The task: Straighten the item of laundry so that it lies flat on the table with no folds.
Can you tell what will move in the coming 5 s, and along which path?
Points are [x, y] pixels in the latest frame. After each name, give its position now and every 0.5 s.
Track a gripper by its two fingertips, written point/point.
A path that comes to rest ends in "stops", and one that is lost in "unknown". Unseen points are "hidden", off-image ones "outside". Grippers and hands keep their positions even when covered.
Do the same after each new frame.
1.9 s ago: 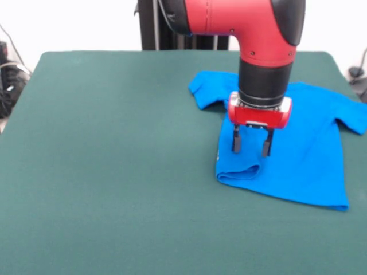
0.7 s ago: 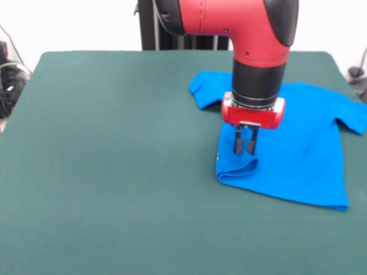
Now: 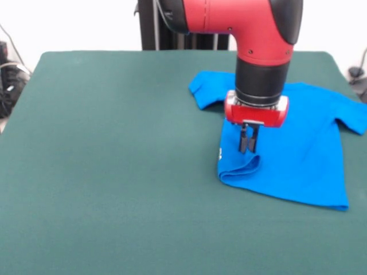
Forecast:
blue T-shirt: [283, 138] [284, 137] [247, 148] [207, 157] [185, 164] [186, 167] stops
gripper: [248, 155]/[248, 155] [239, 131]/[239, 131] [189, 109]/[189, 109] [121, 107]/[121, 107] [109, 111]/[83, 105] [125, 115]/[97, 110] [122, 110]/[94, 105] [75, 78]/[49, 72] [65, 71]/[42, 65] [87, 78]/[65, 74] [114, 90]/[92, 87]

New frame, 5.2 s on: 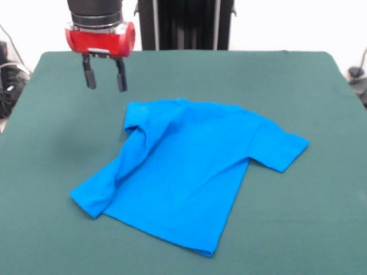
gripper: [121, 91]/[99, 89] [140, 98]/[118, 97] [159, 104]/[136, 103] [167, 111]/[146, 110] [171, 114]/[150, 114] [160, 113]/[139, 113] [146, 110]/[126, 110] [144, 112]/[124, 112] [151, 120]/[132, 120] [150, 120]/[131, 120] [139, 116]/[120, 116]

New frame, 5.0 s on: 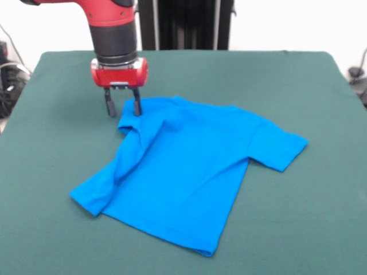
blue T-shirt: [183, 166] [183, 165] [182, 165] [182, 165] [182, 165] [182, 165] [182, 165] [180, 163] [167, 159] [153, 153] [151, 151]
gripper: [139, 116]/[120, 116] [131, 114]/[112, 114] [133, 114]/[114, 114] [134, 114]/[115, 113] [135, 114]/[117, 113] [134, 113]/[124, 113] [132, 112]/[132, 112] [135, 109]/[135, 109] [128, 91]/[128, 91] [109, 83]/[109, 83] [111, 81]/[111, 81]

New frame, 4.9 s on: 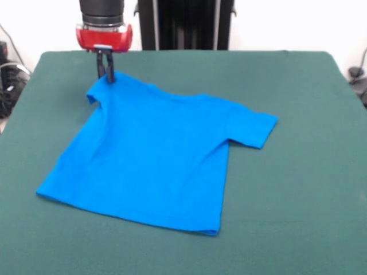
blue T-shirt: [151, 151] [151, 148] [151, 147] [149, 145] [149, 145] [153, 147] [155, 148] [157, 148] [160, 148] [165, 149] [167, 150]
gripper: [109, 82]/[109, 82] [125, 75]/[125, 75] [128, 71]/[128, 71] [118, 70]/[118, 70] [125, 73]/[125, 73] [148, 80]/[148, 80] [156, 85]/[156, 85] [160, 86]/[160, 86] [179, 92]/[179, 92] [186, 97]/[186, 97] [195, 100]/[176, 95]

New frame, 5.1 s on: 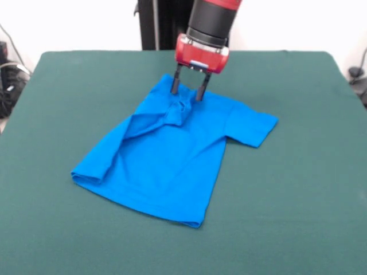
gripper: [195, 100]/[176, 95] [193, 94]/[174, 88] [183, 89]/[164, 83] [178, 98]/[159, 93] [192, 103]/[173, 100] [203, 106]/[183, 103] [206, 105]/[186, 102] [209, 106]/[189, 103] [210, 109]/[190, 106] [214, 114]/[195, 112] [217, 114]/[198, 112]

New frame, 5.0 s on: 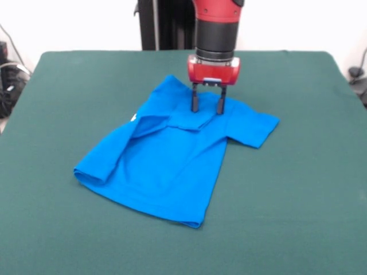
gripper: [218, 114]/[199, 112] [226, 115]/[207, 113] [228, 115]/[209, 113] [228, 115]/[209, 113] [228, 115]/[209, 113] [228, 115]/[209, 113] [217, 114]/[217, 114] [217, 114]/[217, 114] [212, 105]/[212, 105] [176, 73]/[176, 73] [157, 61]/[157, 61]

